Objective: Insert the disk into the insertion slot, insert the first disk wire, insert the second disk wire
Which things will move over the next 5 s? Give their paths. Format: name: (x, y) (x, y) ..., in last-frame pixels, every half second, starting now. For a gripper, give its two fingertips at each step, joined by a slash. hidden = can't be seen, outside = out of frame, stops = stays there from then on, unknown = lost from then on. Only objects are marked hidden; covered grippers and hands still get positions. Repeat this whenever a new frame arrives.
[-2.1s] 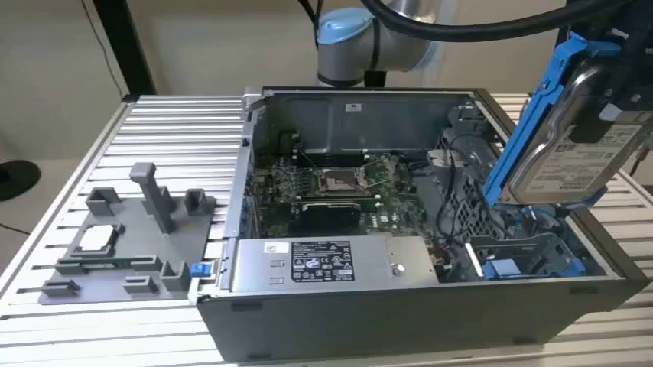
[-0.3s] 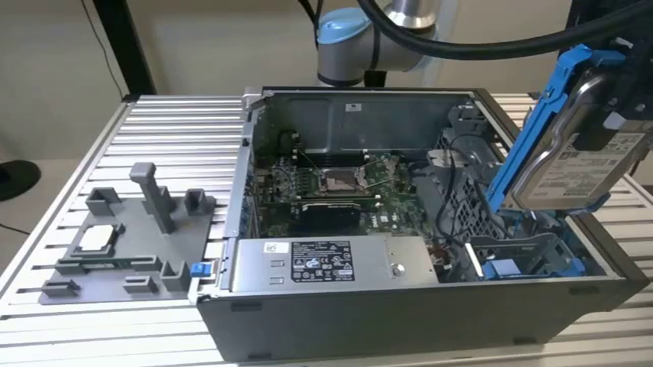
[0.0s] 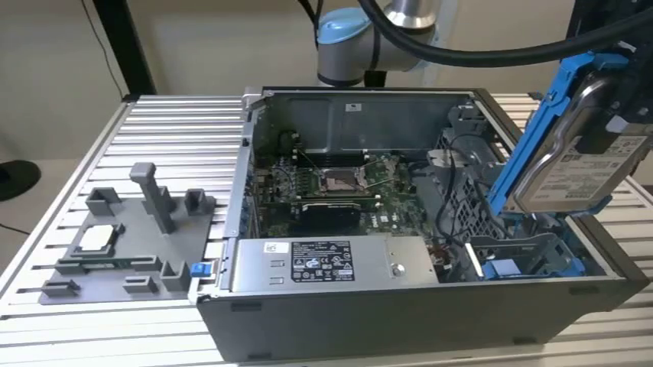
hard disk in blue caddy: (589, 139) (592, 144) (593, 147) (593, 148) (590, 151) (586, 154) (583, 158) (580, 161) (577, 163) (575, 166) (574, 168)
gripper: (576, 138)/(576, 138) (579, 145)/(579, 145) (580, 149)/(580, 149) (579, 149)/(579, 149) (577, 151)/(577, 151) (575, 154)/(575, 154) (571, 158)/(571, 158) (569, 161)/(569, 161) (567, 164)/(567, 164) (565, 166)/(565, 166) (563, 168)/(563, 168)

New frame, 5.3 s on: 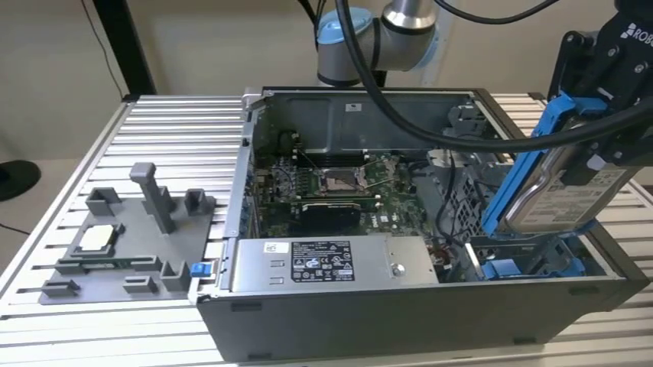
hard disk in blue caddy: (572, 169) (572, 170) (571, 171) (571, 171) (570, 172) (569, 175) (567, 178) (564, 183) (560, 190) (557, 196) (553, 203)
gripper: (562, 169)/(562, 169) (562, 169)/(562, 169) (561, 170)/(561, 170) (561, 171)/(561, 171) (560, 172)/(560, 172) (559, 173)/(559, 173) (555, 178)/(555, 178) (556, 180)/(556, 180) (555, 185)/(555, 185) (551, 192)/(551, 192) (547, 197)/(547, 197)

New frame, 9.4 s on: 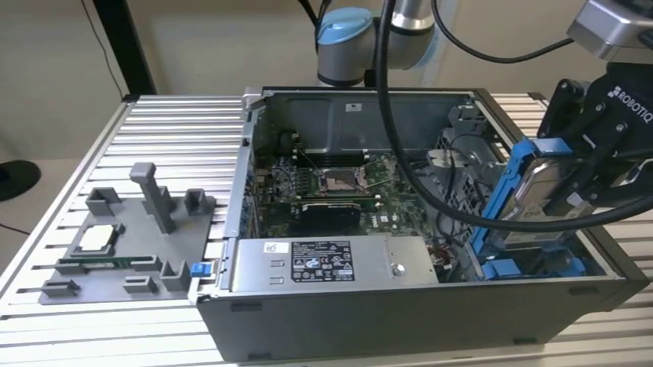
hard disk in blue caddy: (546, 203) (547, 202) (548, 200) (549, 198) (551, 198) (554, 199) (553, 202) (552, 206) (551, 209) (536, 229) (518, 252)
gripper: (546, 198)/(546, 198) (549, 198)/(549, 198) (551, 198)/(551, 198) (550, 196)/(550, 196) (552, 196)/(552, 196) (555, 197)/(555, 197) (554, 200)/(554, 200) (553, 202)/(553, 202) (551, 205)/(551, 205) (547, 211)/(547, 211) (534, 174)/(583, 239)

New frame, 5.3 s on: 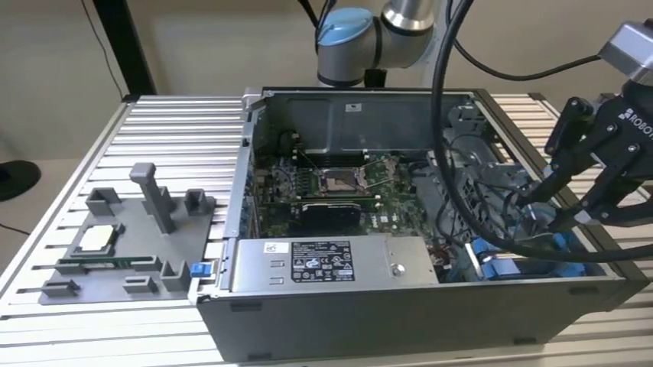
gripper: (534, 174)/(583, 239) (543, 161)/(595, 226) (543, 159)/(595, 225) (541, 161)/(592, 226) (541, 161)/(594, 227) (540, 161)/(593, 227) (538, 161)/(590, 227) (527, 157)/(575, 218) (519, 155)/(565, 213) stops

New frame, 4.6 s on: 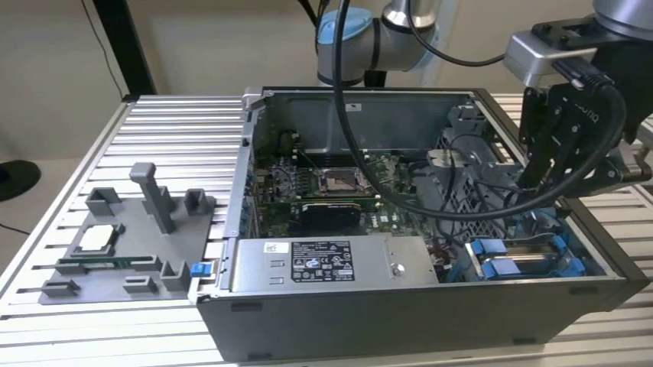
gripper: (518, 159)/(564, 217) (517, 160)/(563, 217) (517, 161)/(563, 218) (516, 162)/(561, 219) (514, 163)/(559, 220) (514, 163)/(558, 220) (529, 197)/(529, 197) stops

